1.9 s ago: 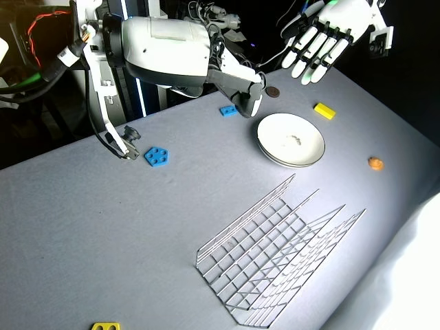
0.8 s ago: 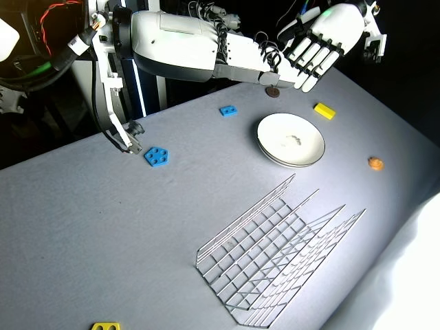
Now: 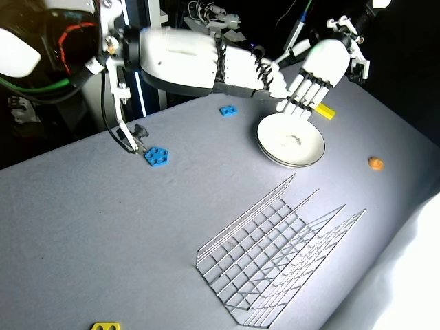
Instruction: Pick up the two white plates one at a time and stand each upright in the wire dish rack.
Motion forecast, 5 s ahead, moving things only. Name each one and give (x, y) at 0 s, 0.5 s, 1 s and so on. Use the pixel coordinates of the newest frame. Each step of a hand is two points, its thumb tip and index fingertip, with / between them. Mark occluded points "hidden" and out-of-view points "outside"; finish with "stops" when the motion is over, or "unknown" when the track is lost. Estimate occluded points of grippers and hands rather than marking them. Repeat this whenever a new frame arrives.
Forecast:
white plate with dark rim: (291, 139) (291, 139) (291, 139) (291, 139) (290, 139) (288, 142) (285, 146) stops
left robot hand: (210, 89)/(284, 87) (211, 91)/(278, 87) (213, 86)/(282, 80) (213, 86)/(282, 80) (213, 86)/(282, 81) (213, 87)/(283, 81) (212, 93)/(280, 91) (219, 140)/(291, 122) (228, 149)/(292, 133) (240, 154)/(296, 138) (248, 158)/(296, 145)
right robot hand: (271, 66)/(278, 110) (275, 80)/(283, 122) (276, 81)/(285, 124) (277, 82)/(285, 126) (275, 83)/(283, 128) (270, 84)/(277, 131) (257, 88)/(261, 133) (256, 89)/(261, 133) (255, 89)/(260, 133) (253, 90)/(259, 132) (251, 90)/(258, 131)

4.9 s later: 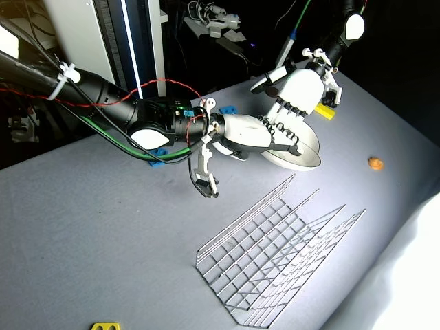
white plate with dark rim: (287, 146) (287, 146) (287, 147) (287, 149) (290, 151) (291, 145) (289, 138) (292, 130) (302, 115) (311, 101) (311, 98)
left robot hand: (247, 158)/(296, 144) (254, 158)/(296, 149) (255, 156)/(291, 148) (257, 157)/(290, 149) (261, 159)/(293, 151) (266, 150)/(298, 142) (269, 134)/(301, 128) (274, 120)/(304, 116) (280, 105)/(312, 100) (287, 89)/(319, 84) (283, 85)/(316, 80)
right robot hand: (251, 90)/(258, 131) (250, 90)/(258, 131) (251, 90)/(260, 131) (255, 88)/(266, 129) (264, 81)/(277, 123) (275, 73)/(287, 118) (282, 67)/(298, 111) (286, 63)/(302, 106) (287, 64)/(300, 108) (289, 65)/(299, 110) (284, 71)/(292, 118)

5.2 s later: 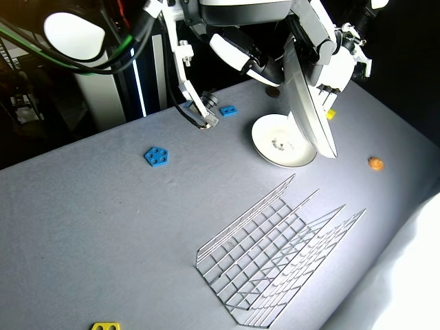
white plate with dark rim: (309, 98) (299, 114) (293, 118) (279, 138) (274, 148) (273, 150) (274, 148) (275, 148) (277, 151) (277, 159) (273, 165)
left robot hand: (280, 84)/(313, 80) (268, 96)/(303, 93) (261, 100)/(295, 96) (253, 117)/(285, 117) (249, 125)/(281, 127) (248, 126)/(280, 129) (248, 124)/(280, 128) (249, 125)/(281, 128) (250, 128)/(282, 131) (249, 134)/(281, 137) (246, 139)/(277, 143)

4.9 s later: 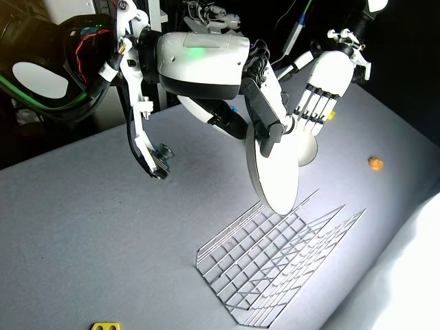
white plate with dark rim: (272, 163) (275, 172) (278, 182) (277, 200) (277, 208) (282, 211) (280, 220) (278, 225) (277, 228) (276, 232) (276, 239)
left robot hand: (245, 138)/(276, 142) (248, 145)/(279, 151) (250, 152)/(282, 160) (250, 169)/(282, 180) (252, 178)/(285, 189) (260, 181)/(294, 193) (263, 189)/(298, 202) (265, 194)/(300, 208) (265, 198)/(300, 212) (265, 203)/(300, 218) (266, 212)/(302, 230)
right robot hand: (276, 80)/(289, 128) (276, 80)/(289, 128) (276, 80)/(289, 128) (276, 80)/(289, 128) (276, 80)/(289, 128) (276, 80)/(289, 128) (276, 80)/(289, 128) (276, 80)/(288, 128) (277, 81)/(290, 128) (279, 81)/(293, 127) (282, 84)/(298, 129)

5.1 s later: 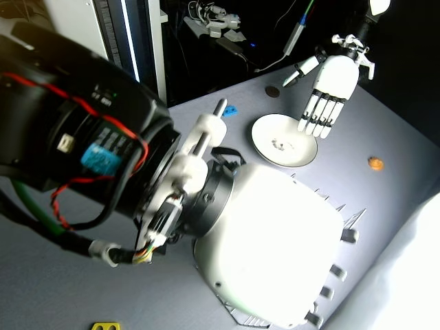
white plate with dark rim: (276, 241) (278, 251) (280, 256) (273, 259) stops
white plate with dark rim: (285, 141) (285, 141) (285, 141) (285, 141) (285, 141) (285, 141) (287, 140) (290, 140) (297, 138) stops
left robot hand: (267, 214)/(302, 232) (269, 225)/(305, 243) (272, 231)/(307, 248) (264, 233)/(298, 250) (264, 234)/(300, 253) (256, 226)/(308, 261) (285, 185)/(338, 213) (314, 144)/(368, 164) (301, 117)/(366, 112) (285, 127)/(355, 93) (276, 143)/(339, 114)
right robot hand: (283, 85)/(300, 130) (283, 87)/(298, 131) (284, 89)/(300, 133) (283, 89)/(300, 133) (283, 89)/(300, 133) (283, 89)/(300, 133) (282, 89)/(297, 132) (280, 89)/(295, 131) (278, 88)/(292, 132) stops

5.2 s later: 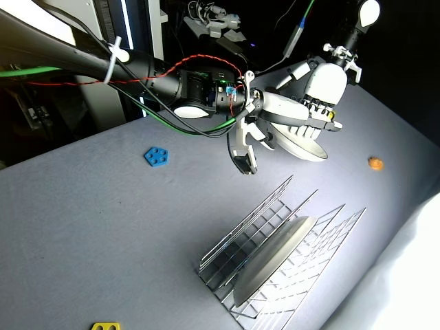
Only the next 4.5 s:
white plate with dark rim: (297, 140) (297, 142) (297, 144) (296, 146) (295, 145) (293, 141) (299, 130) (299, 132) (299, 135) (297, 150)
left robot hand: (274, 148)/(333, 125) (273, 149)/(323, 132) (273, 149)/(313, 140) (272, 149)/(302, 147) (276, 148)/(305, 147) (278, 141)/(307, 144) (287, 125)/(314, 135) (287, 120)/(315, 134) (288, 119)/(317, 136) (286, 130)/(317, 149)
right robot hand: (276, 88)/(291, 132) (277, 88)/(292, 132) (277, 88)/(293, 132) (278, 87)/(294, 131) (287, 85)/(308, 133) (298, 82)/(322, 131) (300, 82)/(324, 130) (297, 81)/(320, 129) (294, 80)/(316, 129) (291, 79)/(312, 128)

